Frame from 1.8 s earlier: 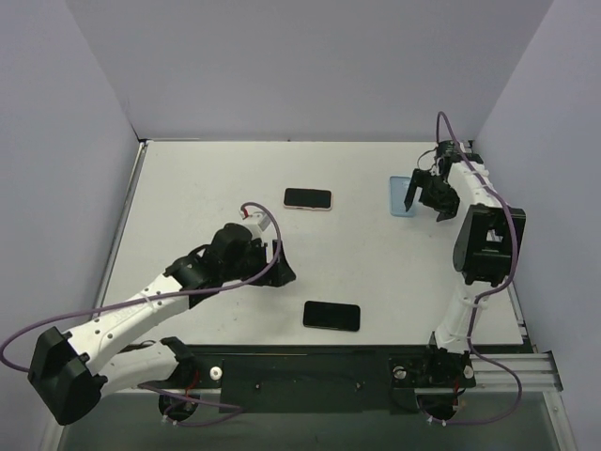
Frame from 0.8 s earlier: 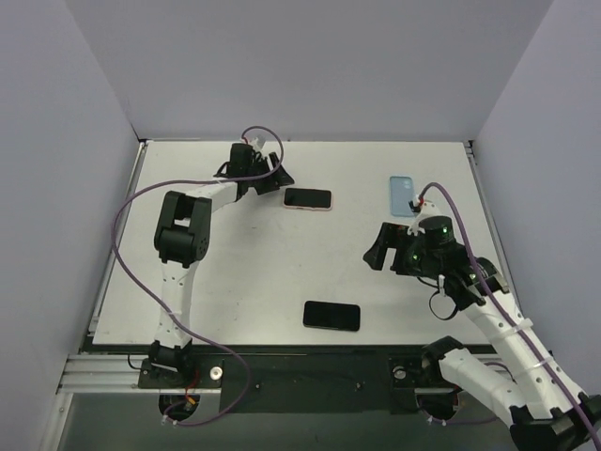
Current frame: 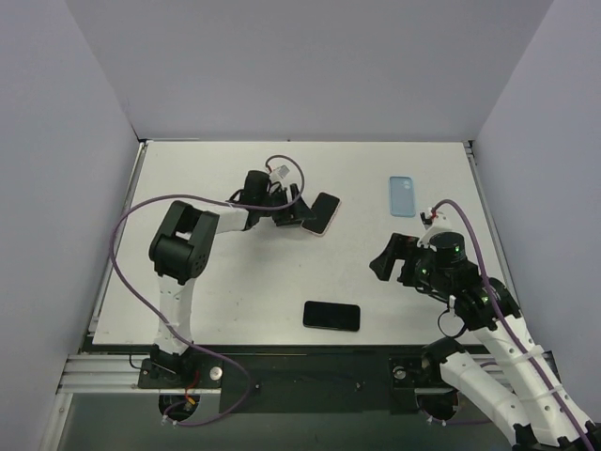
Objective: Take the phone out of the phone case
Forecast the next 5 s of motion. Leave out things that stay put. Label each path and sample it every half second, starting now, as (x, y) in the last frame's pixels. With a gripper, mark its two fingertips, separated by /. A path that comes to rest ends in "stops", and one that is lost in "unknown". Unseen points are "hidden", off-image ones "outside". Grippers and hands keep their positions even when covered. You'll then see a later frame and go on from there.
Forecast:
black smartphone: (321, 213) (329, 214) (330, 214) (332, 214) (333, 215) (333, 215) (333, 214) (334, 211) (323, 219) (310, 227) (308, 226)
pink phone case: (321, 214) (329, 215) (330, 215) (332, 215) (333, 216) (333, 216) (333, 215) (334, 212) (323, 220) (310, 228) (308, 227)
robot's left gripper: (301, 222)/(315, 218) (313, 217)/(337, 219) (314, 218)/(338, 221) (318, 221)/(340, 223) (314, 229)/(340, 232) (320, 227)/(346, 228) (318, 228)/(345, 230) (318, 222)/(342, 225) (305, 229)/(329, 235) (292, 230)/(317, 239) (295, 222)/(319, 230)
robot's right gripper: (372, 264)/(402, 268) (376, 267)/(406, 270) (378, 268)/(408, 271) (379, 270)/(409, 273) (377, 268)/(407, 273) (389, 264)/(417, 270) stops

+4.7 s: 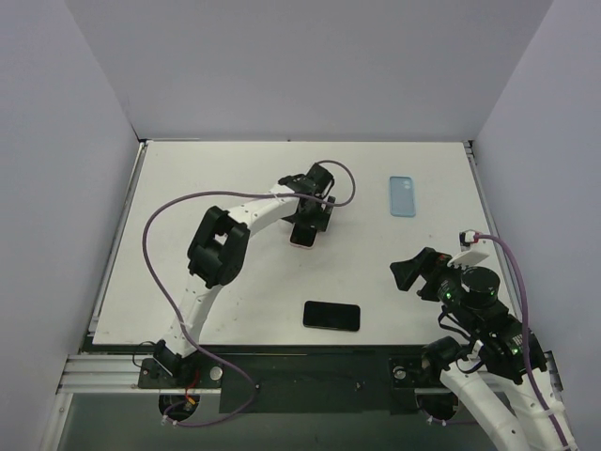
black smartphone: (308, 226) (307, 226) (288, 248) (282, 253) (295, 266) (304, 267) (318, 255) (332, 241) (340, 233) (343, 231) (345, 229)
pink phone case: (308, 227) (307, 227) (288, 249) (283, 254) (296, 267) (304, 268) (318, 256) (333, 242) (340, 234) (343, 232) (345, 230)
robot's left gripper: (293, 223)/(318, 231) (298, 224)/(316, 229) (277, 241)/(300, 247) (273, 247)/(296, 255) (286, 256)/(308, 269) (289, 260)/(311, 272) (270, 230)/(288, 229) (294, 239)/(298, 232) (312, 243)/(312, 240) (321, 237)/(321, 237) (325, 238)/(325, 237)
robot's right gripper: (393, 264)/(422, 270) (392, 264)/(421, 271) (378, 260)/(409, 274) (331, 245)/(354, 257) (304, 245)/(321, 250) (305, 248)/(308, 249) (339, 230)/(341, 232) (354, 219)/(355, 220) (363, 213)/(363, 214) (362, 208)/(362, 210) (353, 213)/(354, 213)

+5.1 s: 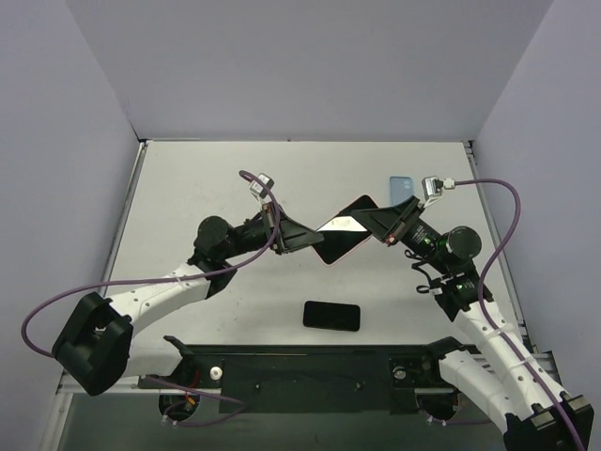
black smartphone: (346, 229) (346, 226) (346, 222) (348, 214) (349, 184) (340, 185) (334, 179) (329, 172) (329, 176) (339, 174) (320, 193)
pink phone case: (346, 230) (346, 226) (346, 223) (348, 215) (349, 184) (340, 185) (334, 179) (329, 172) (329, 177) (339, 175) (320, 193)
robot's left gripper: (324, 237)/(323, 236) (310, 231)/(309, 230) (315, 229)/(314, 228) (319, 222)/(318, 221) (321, 194)/(319, 194) (323, 209)/(318, 211) (320, 197)/(320, 200) (302, 186)/(305, 187) (300, 195)/(303, 196) (277, 221)/(291, 225) (306, 222)/(310, 229)
robot's right gripper: (353, 212)/(353, 212) (354, 207)/(354, 208) (353, 204)/(353, 205) (355, 195)/(355, 196) (353, 161)/(350, 162) (333, 153)/(329, 155) (329, 147)/(325, 151) (327, 146)/(324, 150) (325, 152)/(323, 156) (336, 146)/(334, 149) (318, 164)/(318, 166)

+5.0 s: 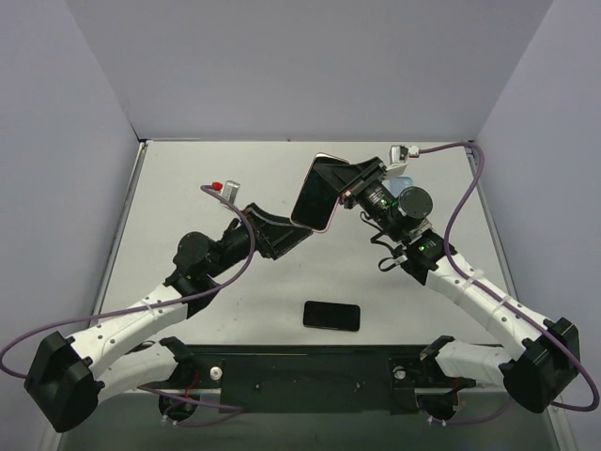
black smartphone: (320, 193) (315, 200) (316, 213) (319, 212) (321, 197) (318, 198) (317, 196) (315, 195) (310, 195) (308, 200) (309, 203)
pink phone case: (320, 193) (316, 201) (316, 213) (319, 213) (321, 198) (318, 199) (318, 197) (316, 195) (311, 196) (309, 201) (309, 203)
robot's left gripper: (307, 222)/(311, 228) (313, 223)/(313, 225) (305, 235)/(304, 236) (286, 212)/(282, 213) (299, 224)/(296, 225) (310, 225)/(309, 225) (312, 228)/(311, 229) (313, 228)/(312, 232) (320, 232)/(318, 237) (316, 237)/(314, 244) (316, 240)/(316, 249)
robot's right gripper: (317, 164)/(317, 167) (310, 171)/(311, 173) (318, 191)/(320, 193) (325, 197)/(326, 198) (330, 177)/(330, 180) (327, 180)/(328, 182) (328, 179)/(329, 181) (322, 173)/(321, 177) (315, 167)/(312, 173) (314, 172)/(309, 178) (313, 173)/(308, 179)

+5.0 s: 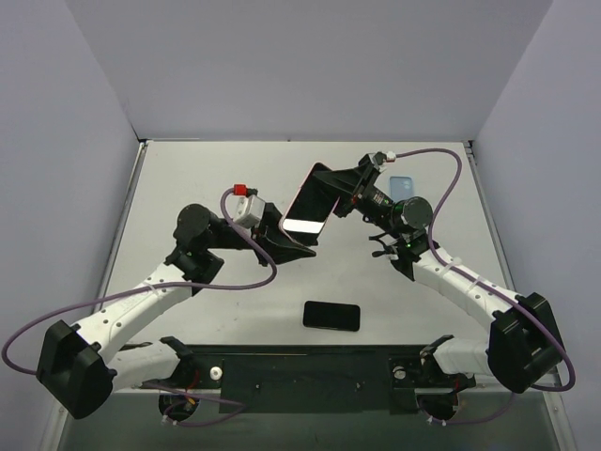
black smartphone: (309, 204) (316, 196) (331, 202) (335, 203) (336, 205) (337, 203) (339, 194) (340, 187) (341, 193) (343, 208) (347, 210)
pink phone case: (309, 204) (316, 197) (331, 202) (335, 204) (336, 206) (337, 203) (339, 194) (339, 188) (340, 194) (343, 208) (347, 210)
robot's left gripper: (317, 241)/(316, 250) (307, 227)/(307, 227) (292, 238)/(296, 251) (298, 230)/(299, 230) (305, 226)/(304, 225) (309, 224)/(308, 224) (312, 219)/(312, 219) (316, 215)/(315, 215) (316, 210)/(316, 216) (296, 234)/(301, 243) (318, 235)/(314, 237)
robot's right gripper: (313, 174)/(308, 180) (311, 171)/(309, 174) (335, 175)/(335, 177) (337, 178)/(337, 181) (336, 180)/(336, 183) (336, 178)/(336, 180) (339, 167)/(338, 169) (339, 152)/(336, 155) (335, 157)/(333, 160) (336, 181)/(337, 183) (343, 178)/(344, 180)

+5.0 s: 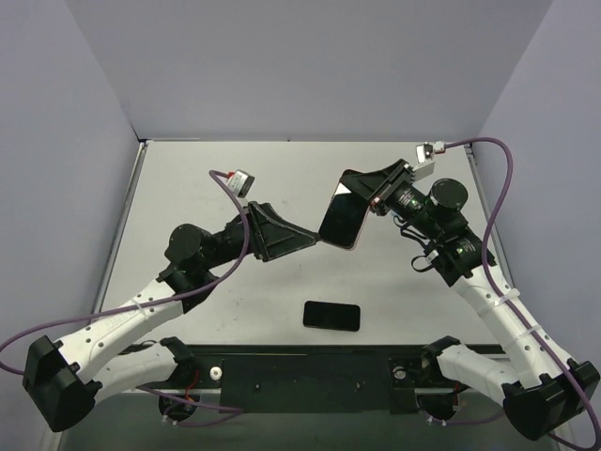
black smartphone: (347, 210) (351, 209) (352, 209) (354, 208) (351, 210) (344, 214) (334, 204) (332, 206) (323, 192) (322, 199) (324, 217)
pink phone case: (347, 210) (351, 210) (352, 210) (354, 209) (351, 210) (344, 214) (334, 205) (332, 207) (324, 193) (338, 189) (370, 186)
robot's left gripper: (318, 235)/(314, 237) (329, 244)/(327, 240) (333, 240)/(329, 235) (333, 239)/(328, 234) (333, 231)/(329, 225) (337, 225)/(336, 224) (325, 215)/(324, 214) (322, 216)/(321, 215) (311, 201)/(310, 201) (310, 197)/(309, 196) (312, 214)/(312, 214)
robot's right gripper: (343, 178)/(344, 180) (351, 177)/(351, 179) (353, 176)/(354, 178) (352, 177)/(353, 180) (345, 182)/(346, 184) (345, 186)/(347, 188) (335, 209)/(339, 212) (328, 228)/(332, 225) (317, 228)/(320, 225) (315, 221)/(317, 220) (345, 212)/(349, 213)

